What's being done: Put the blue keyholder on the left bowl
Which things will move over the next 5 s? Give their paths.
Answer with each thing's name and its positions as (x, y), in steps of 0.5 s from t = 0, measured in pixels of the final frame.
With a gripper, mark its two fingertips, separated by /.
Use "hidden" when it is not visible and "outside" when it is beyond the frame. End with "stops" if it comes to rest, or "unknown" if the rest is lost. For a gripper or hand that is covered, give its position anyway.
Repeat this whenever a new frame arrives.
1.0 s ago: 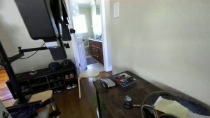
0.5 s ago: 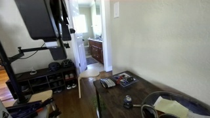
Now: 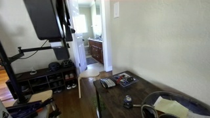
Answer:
gripper: (64, 58)/(69, 42) (93, 59)/(88, 48) (111, 64)/(101, 56) (111, 65)/(102, 57) (114, 73)/(104, 64) (115, 77)/(107, 68) (114, 78)/(108, 69) (114, 81)/(108, 71) (119, 88)/(114, 78) (126, 92)/(122, 82) (129, 96)/(125, 86)

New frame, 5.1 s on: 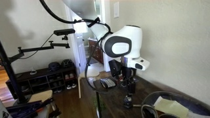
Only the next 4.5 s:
blue keyholder: (128, 100) (128, 100) (128, 100) (128, 98) (130, 86) (128, 79) (124, 74) (122, 71) (124, 74) (125, 76)
gripper: (129, 97)/(125, 86) (128, 99)/(125, 90) (127, 97)/(126, 94) (127, 94)/(127, 94) (130, 82)/(130, 82) (129, 73)/(129, 73) (124, 67)/(124, 67) (122, 68)/(122, 68) (124, 72)/(123, 71) (127, 72)/(122, 69)

